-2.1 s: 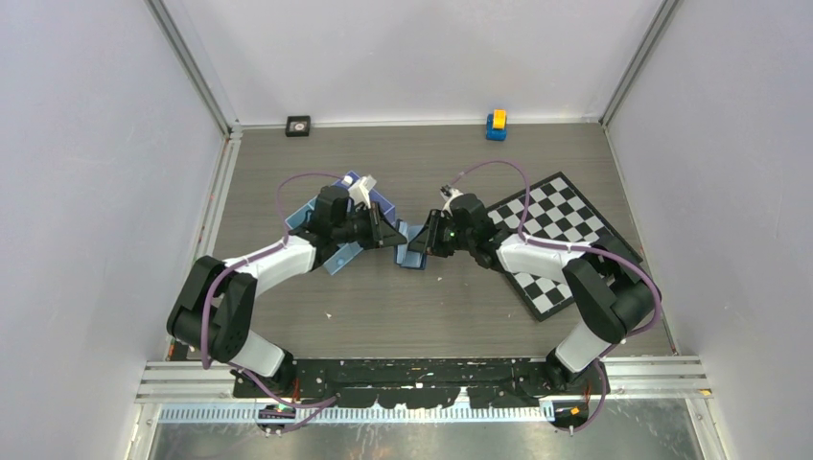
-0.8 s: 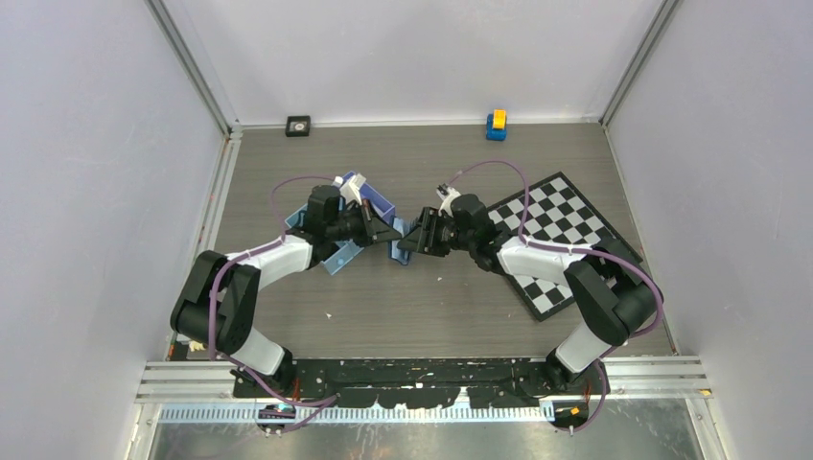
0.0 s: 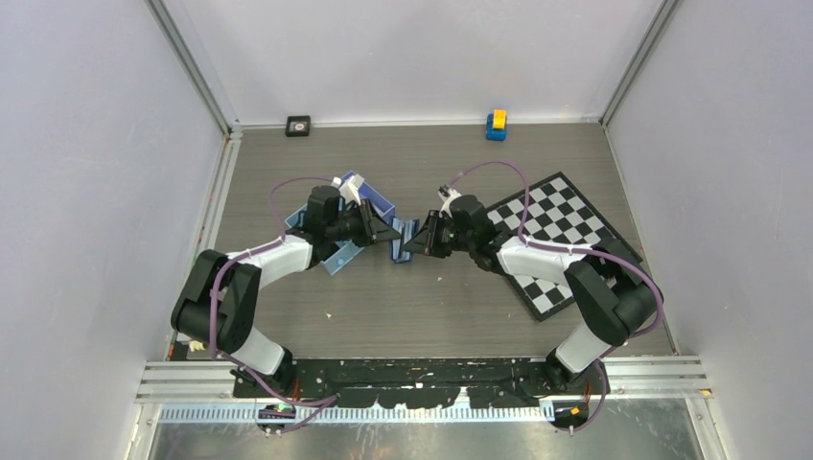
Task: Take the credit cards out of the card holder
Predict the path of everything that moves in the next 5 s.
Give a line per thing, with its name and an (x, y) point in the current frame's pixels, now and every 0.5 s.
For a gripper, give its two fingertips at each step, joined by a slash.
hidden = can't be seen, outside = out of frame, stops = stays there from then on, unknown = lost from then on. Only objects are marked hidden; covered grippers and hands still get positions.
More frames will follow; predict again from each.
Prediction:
blue card holder: (404, 240) (400, 244) (400, 243) (401, 243) (403, 241) (401, 238) (401, 235) (402, 233) (404, 233) (411, 229) (417, 228)
white card with black stripe: hidden (396, 244) (396, 243) (397, 243) (399, 241) (397, 238) (395, 235) (395, 233) (396, 231) (403, 228) (407, 226)
robot's right gripper: (406, 248)/(407, 249) (409, 251)/(410, 252) (408, 250)/(410, 251) (408, 250)/(410, 251) (410, 250)/(412, 251) (412, 245)/(414, 245) (412, 242)/(413, 243) (424, 230)/(446, 237) (419, 229)/(425, 230) (414, 230)/(420, 233) (413, 224)/(417, 227)

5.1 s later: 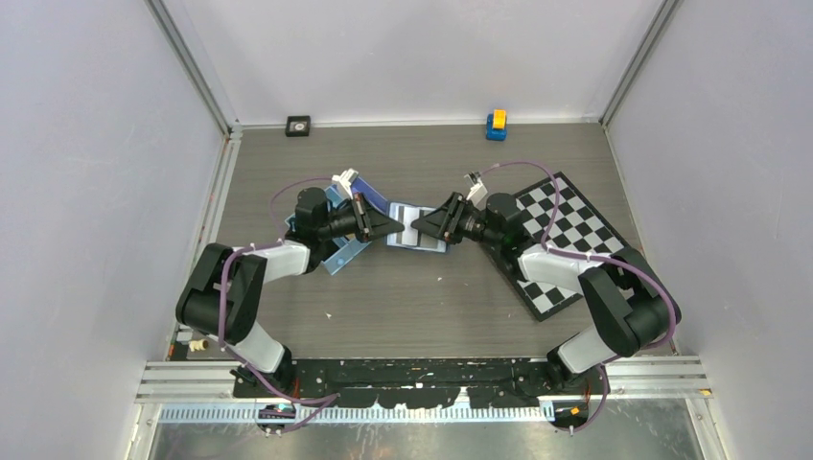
blue card holder: (418, 227) (418, 225) (414, 225) (395, 221) (365, 212) (340, 210) (328, 213) (324, 215) (337, 219) (367, 220) (390, 212)
white card with black stripe: (408, 226) (410, 223) (412, 223) (413, 220) (407, 206) (395, 192) (377, 194) (366, 204) (368, 208) hidden hidden
robot's left gripper: (403, 227)/(403, 227) (405, 224)/(405, 224) (401, 224)/(402, 222) (388, 221)/(388, 220) (357, 208)/(358, 208) (334, 219)/(336, 219) (321, 221)/(323, 220) (318, 223)/(320, 222) (327, 225)/(329, 224) (365, 219)/(367, 219) (381, 215)/(382, 215)
robot's right gripper: (412, 224)/(417, 227) (415, 223)/(415, 224) (419, 223)/(419, 223) (424, 225)/(424, 225) (424, 219)/(424, 219) (402, 191)/(402, 191) (373, 193)/(373, 193) (366, 202)/(372, 200) (394, 205)/(410, 203) (422, 228)/(450, 230) (422, 220)/(439, 223)

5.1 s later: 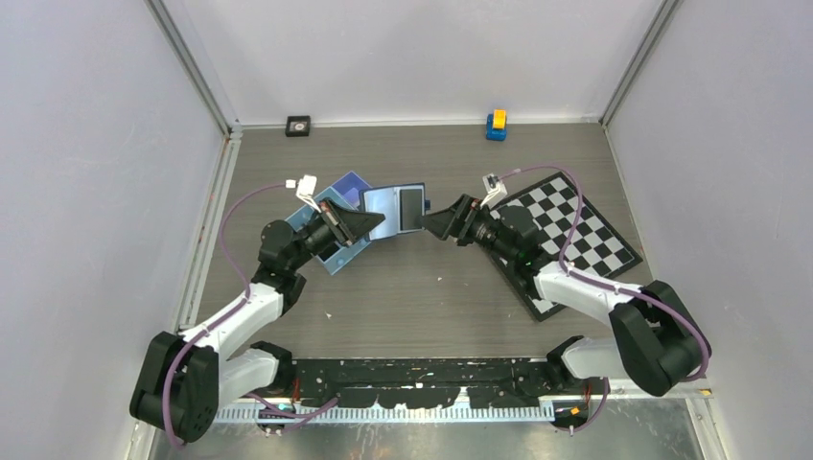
robot's left gripper: (381, 214)/(382, 214) (385, 215)/(386, 216) (386, 217)/(386, 217) (373, 225)/(376, 224) (348, 229)/(366, 222) (371, 221)/(382, 221) (394, 229)/(398, 229) (400, 230)/(404, 228) (398, 224)/(400, 223) (395, 218)/(396, 217) (393, 225)/(396, 224)
robot's right gripper: (420, 219)/(435, 221) (415, 217)/(424, 216) (418, 218)/(419, 218) (417, 226)/(418, 226) (423, 225)/(425, 225) (424, 226)/(425, 227) (420, 224)/(421, 225) (413, 225)/(414, 226) (411, 221)/(412, 222) (409, 216)/(410, 216) (406, 222)/(407, 222)

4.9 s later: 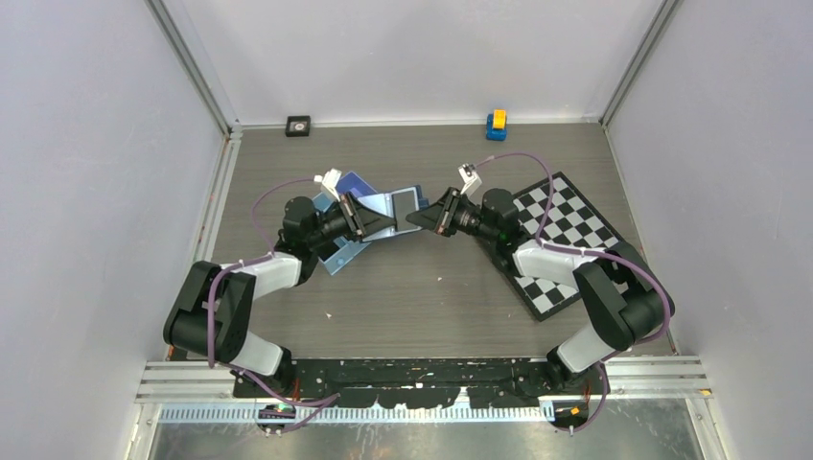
robot's right gripper: (407, 218)/(408, 219) (404, 225)/(405, 225) (399, 239)/(400, 239) (408, 231)/(409, 231) (403, 233)/(404, 233) (403, 233)/(404, 233) (404, 228)/(405, 228) (402, 226)/(404, 227) (402, 225)/(404, 226) (405, 231)/(406, 232) (404, 221)/(407, 224)

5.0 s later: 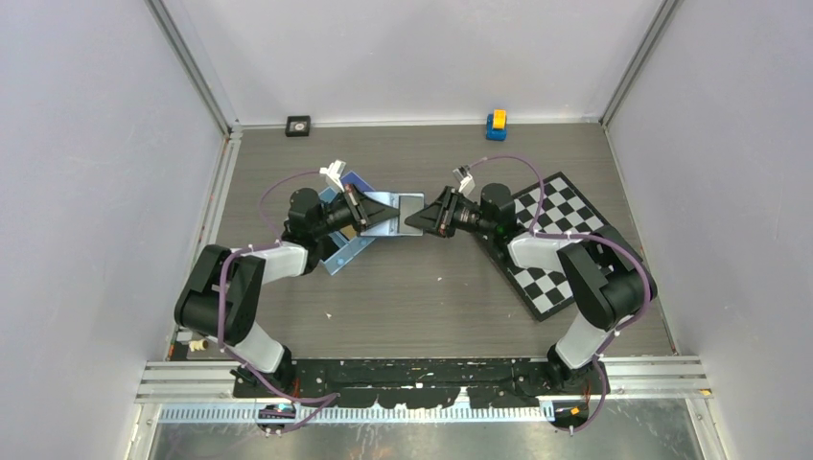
blue card holder: (393, 213) (398, 225) (404, 225) (414, 215) (416, 214) (413, 217) (409, 224) (409, 223) (411, 220) (405, 214) (399, 215)
robot's left gripper: (400, 212)/(401, 212) (401, 221)/(401, 221) (395, 226)/(398, 222) (386, 228)/(397, 221) (397, 225)/(397, 224) (395, 228)/(395, 228) (389, 234)/(390, 234) (383, 234)/(387, 232) (358, 223)/(372, 221) (396, 238)/(403, 237) (401, 230)/(405, 229)
robot's right gripper: (404, 221)/(407, 224) (406, 218)/(408, 220) (417, 218)/(417, 219) (430, 210)/(431, 211) (428, 210)/(429, 211) (423, 213)/(428, 217) (428, 218)/(431, 220) (429, 219)/(430, 219) (435, 216)/(435, 216) (428, 211)/(429, 212) (420, 212)/(421, 213)

